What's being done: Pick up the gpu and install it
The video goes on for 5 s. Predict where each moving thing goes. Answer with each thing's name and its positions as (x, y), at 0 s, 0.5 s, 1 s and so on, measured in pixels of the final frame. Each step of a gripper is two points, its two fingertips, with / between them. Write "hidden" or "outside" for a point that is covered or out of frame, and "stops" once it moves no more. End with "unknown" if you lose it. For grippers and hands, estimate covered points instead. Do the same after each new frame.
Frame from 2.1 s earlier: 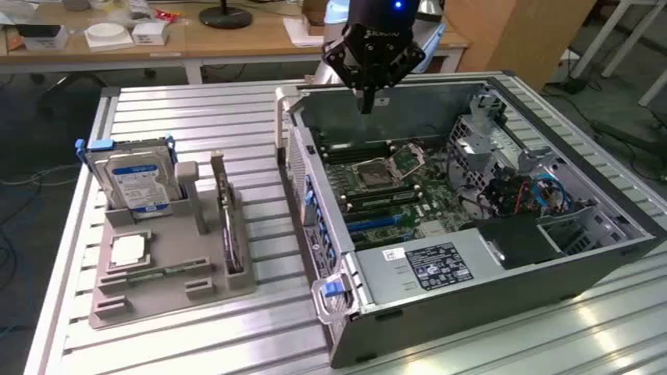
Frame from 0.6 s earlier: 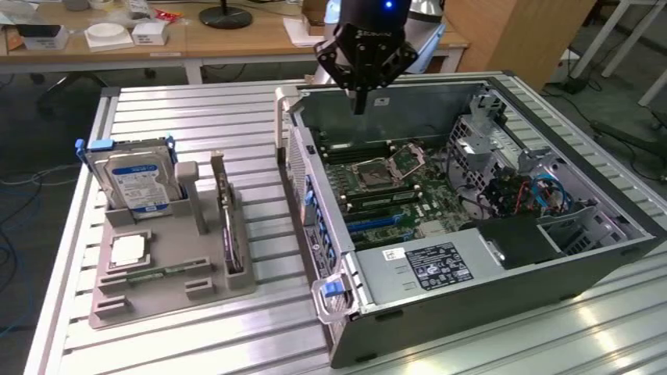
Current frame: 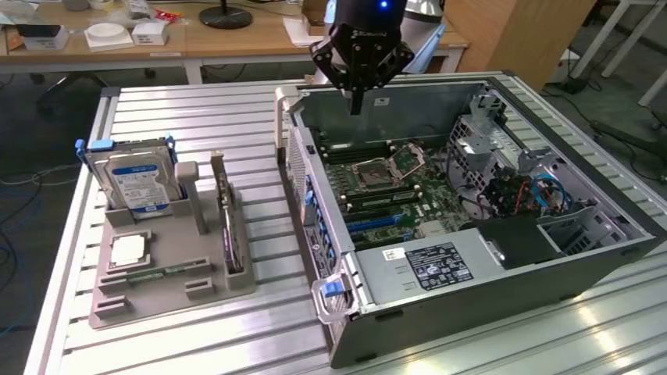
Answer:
gripper: (353, 114)/(352, 114) (349, 114)/(349, 114) (345, 114)/(345, 114) (339, 115)/(339, 115) (334, 116)/(334, 116) (331, 116)/(330, 116) (327, 116)/(327, 116) (324, 117)/(324, 117) (320, 117)/(320, 117) (316, 117)/(316, 117) (312, 118)/(312, 118)

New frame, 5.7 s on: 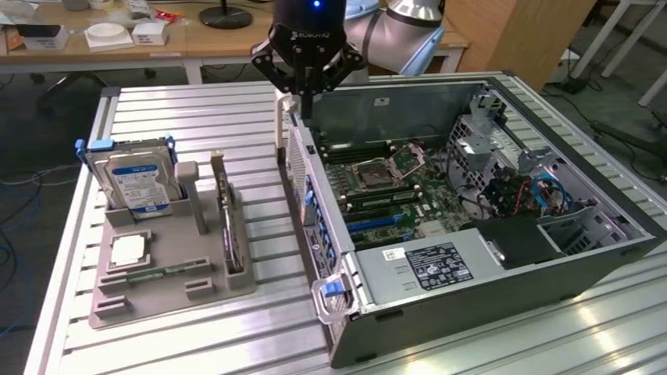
gripper: (305, 119)/(305, 119) (301, 119)/(301, 119) (296, 120)/(296, 120) (291, 120)/(291, 120) (286, 121)/(286, 121) (281, 122)/(281, 122) (276, 122)/(275, 122) (270, 123)/(270, 123) (265, 124)/(265, 124) (259, 124)/(259, 125) (254, 125)/(254, 125)

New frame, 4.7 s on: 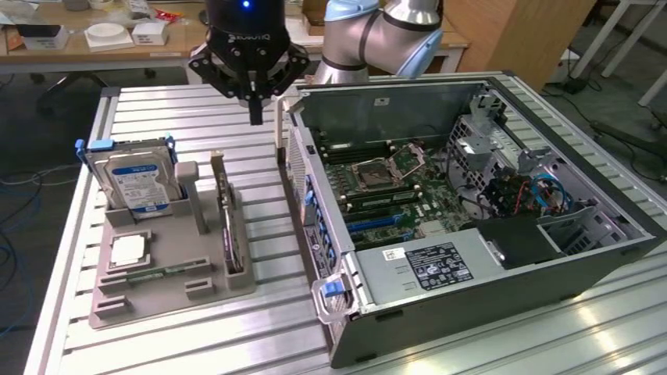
gripper: (257, 125)/(257, 125) (251, 126)/(251, 126) (245, 126)/(245, 126) (239, 127)/(239, 127) (232, 128)/(232, 128) (226, 129)/(226, 129) (219, 130)/(219, 130) (212, 131)/(212, 131) (205, 132)/(205, 132) (198, 133)/(198, 133) (191, 134)/(191, 134)

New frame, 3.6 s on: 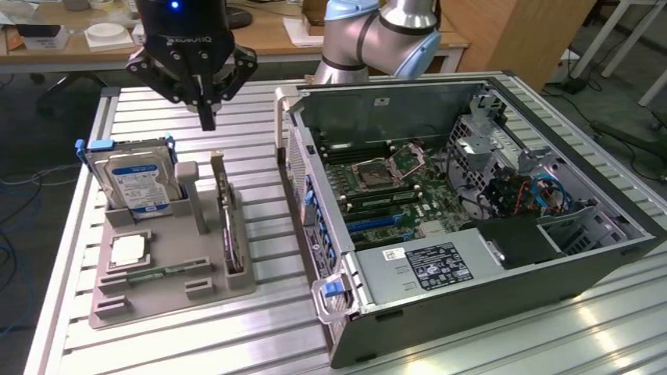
gripper: (211, 131)/(211, 131) (203, 132)/(203, 132) (197, 133)/(197, 133) (190, 134)/(190, 134) (182, 135)/(182, 135) (174, 136)/(174, 136) (167, 137)/(167, 137) (160, 138)/(160, 138) (151, 139)/(151, 139) (142, 141)/(142, 141) (135, 142)/(135, 142)

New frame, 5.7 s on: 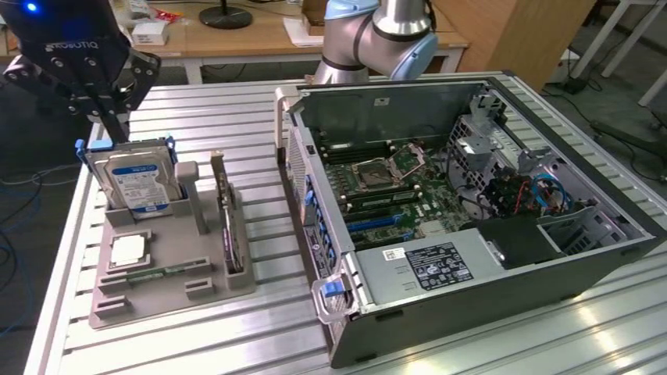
gripper: (125, 143)/(124, 143) (125, 143)/(124, 143) (130, 143)/(130, 143) (141, 142)/(141, 142) (151, 141)/(151, 141) (162, 141)/(162, 141) (174, 141)/(174, 141) (184, 141)/(184, 141) stops

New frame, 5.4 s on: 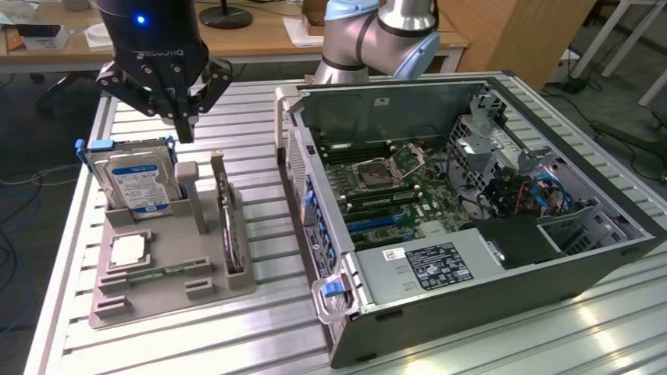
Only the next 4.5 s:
gripper: (189, 143)/(188, 143) (189, 146)/(189, 146) (195, 150)/(184, 151) (203, 152)/(175, 154) (206, 151)/(173, 155) (206, 151)/(173, 156) (206, 152)/(173, 158) (207, 154)/(174, 160) (208, 156)/(175, 162) (210, 158)/(178, 164)

